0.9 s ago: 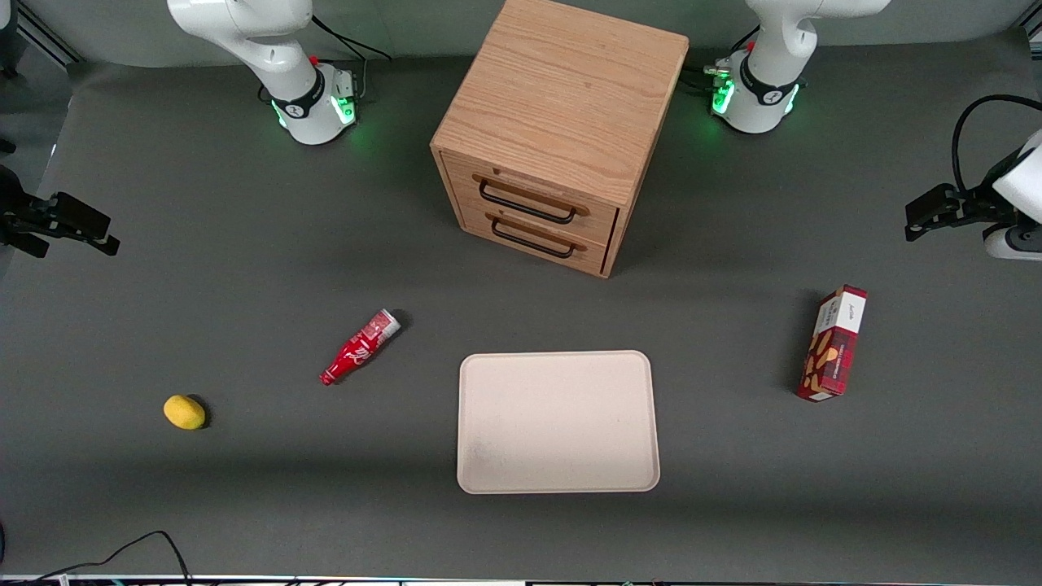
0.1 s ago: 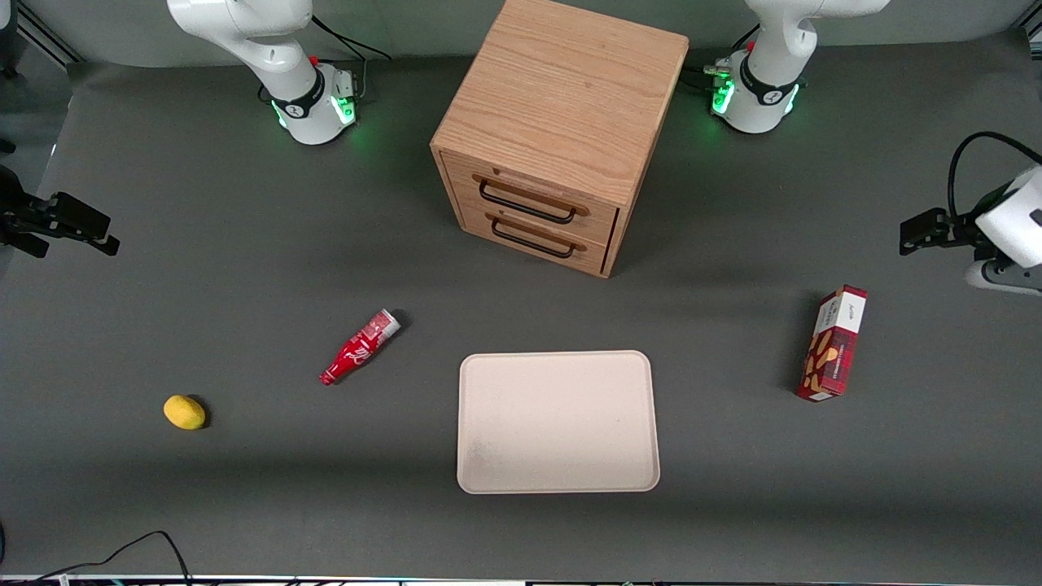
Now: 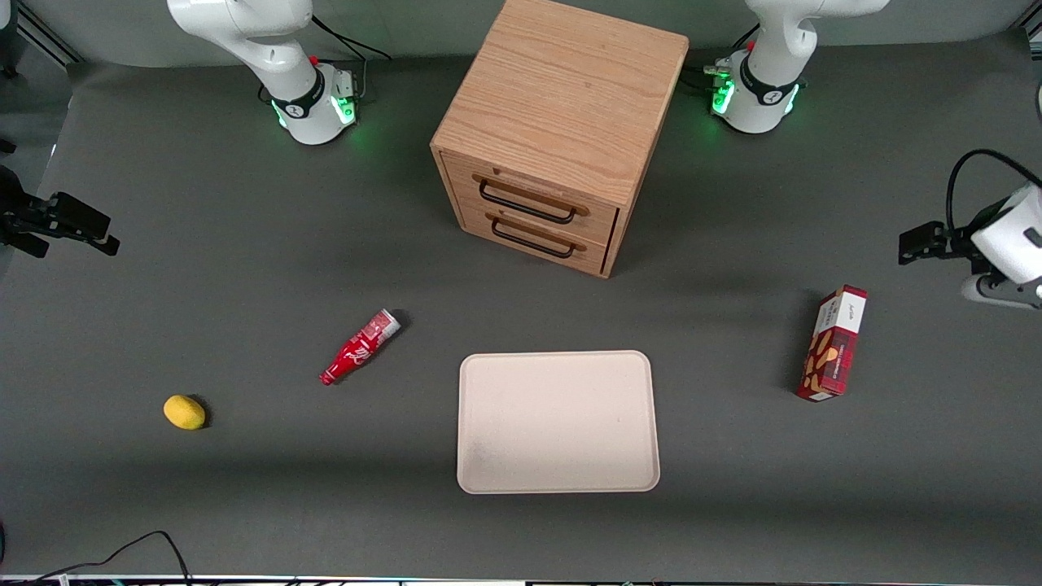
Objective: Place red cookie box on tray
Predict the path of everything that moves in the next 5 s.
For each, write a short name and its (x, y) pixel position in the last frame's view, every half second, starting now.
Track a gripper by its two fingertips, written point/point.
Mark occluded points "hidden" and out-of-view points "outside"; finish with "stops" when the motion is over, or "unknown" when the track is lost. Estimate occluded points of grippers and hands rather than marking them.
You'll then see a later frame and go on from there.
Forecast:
red cookie box: (832, 343) (832, 343) (832, 343) (832, 343) (832, 343) (832, 343) (847, 332) (884, 302) (898, 290) (864, 301) (715, 363)
gripper: (902, 260)/(968, 269) (866, 307)/(926, 319) (849, 321)/(900, 337) (824, 329)/(872, 345) (812, 332)/(858, 347) (823, 341)/(841, 347) (832, 335)/(851, 342) (906, 281)/(929, 290) (965, 249)/(993, 259) (827, 302)/(853, 307) (670, 367)/(693, 369)

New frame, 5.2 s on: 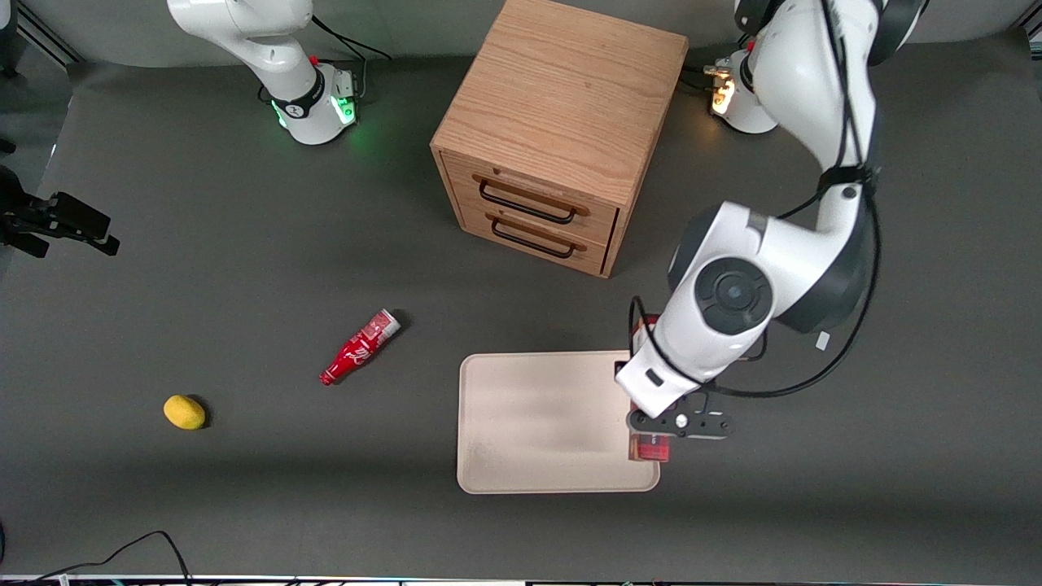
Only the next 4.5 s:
red cookie box: (651, 391) (642, 401) (632, 412) (625, 420) stops
gripper: (640, 390)/(662, 392) (619, 411)/(638, 412) (613, 418)/(632, 419) (616, 419)/(635, 420) (608, 421)/(641, 423) (601, 421)/(650, 424) (611, 408)/(662, 411) (699, 359)/(762, 361) (837, 288)/(904, 293) (937, 224)/(1012, 228)

